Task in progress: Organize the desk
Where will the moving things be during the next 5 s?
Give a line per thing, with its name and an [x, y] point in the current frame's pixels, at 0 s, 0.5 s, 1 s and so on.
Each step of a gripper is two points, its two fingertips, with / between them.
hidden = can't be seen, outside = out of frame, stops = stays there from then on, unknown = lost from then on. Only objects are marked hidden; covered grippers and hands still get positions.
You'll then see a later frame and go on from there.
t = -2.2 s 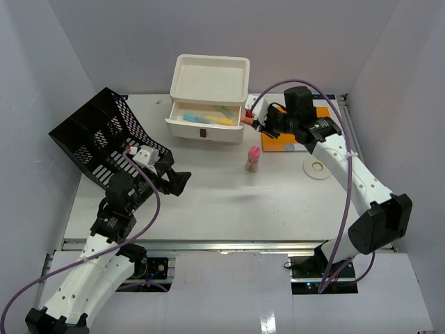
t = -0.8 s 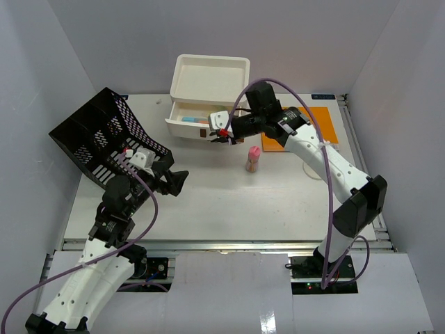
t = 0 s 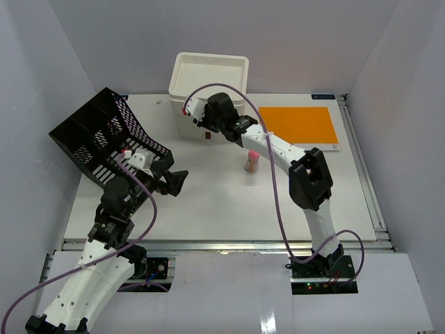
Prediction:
robot's left gripper: [167, 161]/[187, 170] [171, 162]/[191, 170] [192, 148]/[209, 149] [199, 129]/[215, 130] [203, 120]/[212, 119] [207, 122]/[208, 122] [200, 139]/[207, 139] [193, 136]/[212, 140] [180, 154]/[199, 165] [188, 157]/[205, 172] [206, 168]/[219, 184]
robot's right gripper: [208, 121]/[211, 115] [207, 134]/[214, 116] [270, 151]/[277, 134] [284, 163]/[290, 149] [285, 162]/[292, 148] [286, 162]/[293, 149] [286, 167]/[295, 153] [262, 175]/[274, 157] [248, 155]/[260, 140] [247, 154]/[255, 146] [249, 157]/[256, 150]

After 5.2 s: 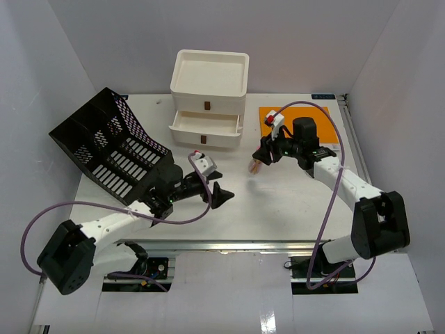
pink-capped pencil tube: [257, 161] [261, 168] [264, 169] [264, 171] hidden hidden hidden [222, 121] [217, 124] [212, 129] [212, 129]
robot's left gripper: [223, 176]/[234, 194] [257, 162]/[268, 182] [268, 166]/[274, 176] [260, 171]/[266, 182] [226, 123]/[233, 134] [212, 112]/[217, 123] [210, 106]/[217, 123] [206, 97]/[218, 115] [191, 138]/[203, 145] [195, 154]/[197, 154] [197, 145]/[197, 145]
robot's right gripper: [253, 155]/[259, 148] [257, 169]/[262, 162] [258, 168]/[263, 161] [263, 167]/[274, 150] [279, 170]/[289, 153] [281, 171]/[291, 154] [283, 172]/[294, 155] [290, 171]/[301, 155] [293, 175]/[307, 160] [293, 168]/[307, 155] [291, 172]/[304, 158]

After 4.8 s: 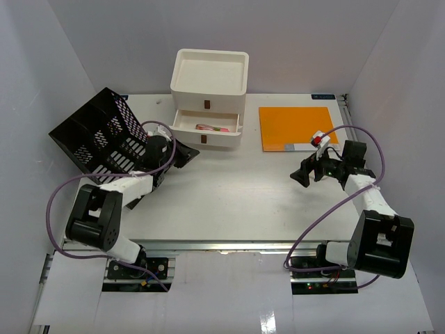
pink-capped pencil tube: [212, 129] [212, 129] [213, 120] [218, 112] hidden hidden hidden hidden hidden hidden hidden
white drawer with brown tab: [207, 129] [207, 128] [209, 120] [210, 116] [210, 112] stops
robot's left gripper: [198, 152]/[198, 151] [198, 142]/[198, 141] [200, 133]/[201, 132] [202, 123]/[203, 122] [205, 111]/[207, 109] [204, 112]/[206, 110] [187, 101]/[195, 94] [191, 120]/[198, 111] [196, 125]/[202, 116] [195, 122]/[200, 113] [195, 126]/[199, 118]
robot's right gripper: [290, 174]/[303, 161] [295, 167]/[310, 151] [297, 166]/[313, 151] [297, 166]/[313, 151] [298, 166]/[314, 151] [299, 167]/[314, 152] stops

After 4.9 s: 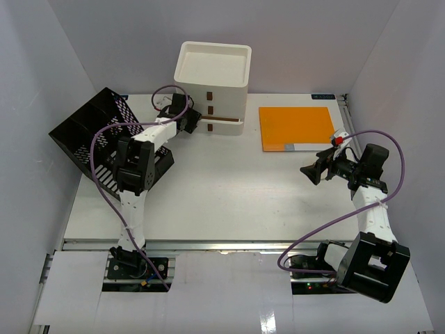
white tape roll: [317, 167] [317, 167] [317, 167] [317, 167] [317, 167] [317, 167] [317, 167] [318, 166] [313, 168] [307, 161] [304, 159]
white drawer with brown tab: [211, 125] [209, 128] [208, 131] [205, 135] stops
robot's left gripper: [195, 126]/[200, 117] [195, 126]/[198, 119] [191, 132]/[195, 127] [188, 140]/[192, 134] [187, 141]/[201, 129] [191, 145]/[205, 146] [198, 150]/[209, 156] [201, 152]/[211, 158] [222, 165]/[229, 171] [268, 160]/[279, 164] [284, 157]/[297, 160]
robot's right gripper: [301, 168]/[316, 154] [302, 167]/[317, 154] [304, 167]/[319, 155] [304, 169]/[320, 157] [314, 171]/[334, 166] [322, 165]/[343, 164] [319, 162]/[336, 161] [323, 166]/[331, 165] [318, 165]/[323, 165] [308, 157]/[313, 156] [307, 157]/[312, 155]

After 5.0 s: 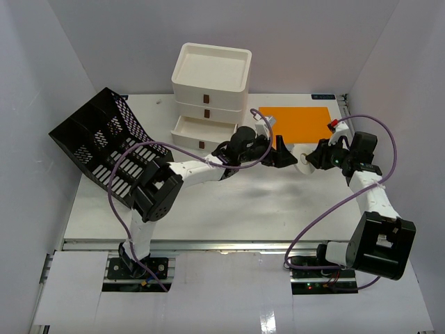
white tape roll: [304, 159] [302, 160] [300, 161] [249, 159] [208, 127] [203, 123] [202, 122] [201, 125] [202, 122] [203, 124] [205, 128]
robot's left gripper: [283, 157]/[297, 160] [288, 157]/[298, 158] [294, 158]/[296, 158] [252, 163]/[254, 163] [198, 126]/[200, 125] [195, 123]/[196, 121] [196, 123]/[197, 121] [195, 125]/[195, 123] [195, 122]/[195, 120] [196, 125]/[197, 124] [200, 128]/[200, 126]
robot's right gripper: [307, 157]/[312, 155] [306, 157]/[310, 156] [303, 158]/[309, 156] [298, 162]/[313, 152] stops

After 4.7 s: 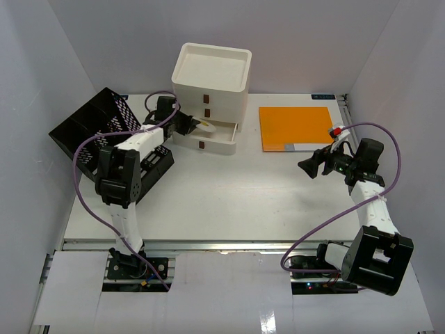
white drawer with brown tab: [205, 135] [205, 135] [205, 135] [205, 134] [207, 132] [208, 129] [209, 126] stops
robot's left gripper: [197, 124]/[198, 122] [198, 130]/[203, 118] [195, 126]/[202, 110] [194, 139]/[194, 138] [199, 153]/[200, 152] [201, 143]/[206, 136] [201, 136]/[207, 128] [201, 133]/[208, 123] [201, 144]/[208, 132] [195, 151]/[208, 145] [196, 149]/[208, 151]
robot's right gripper: [299, 162]/[314, 153] [300, 162]/[315, 153] [301, 162]/[316, 153] [301, 162]/[316, 153] [301, 163]/[316, 154] [301, 163]/[316, 154] [301, 164]/[316, 154] [303, 163]/[318, 155] [302, 167]/[316, 156] [288, 181]/[294, 160] [278, 164]/[282, 145]

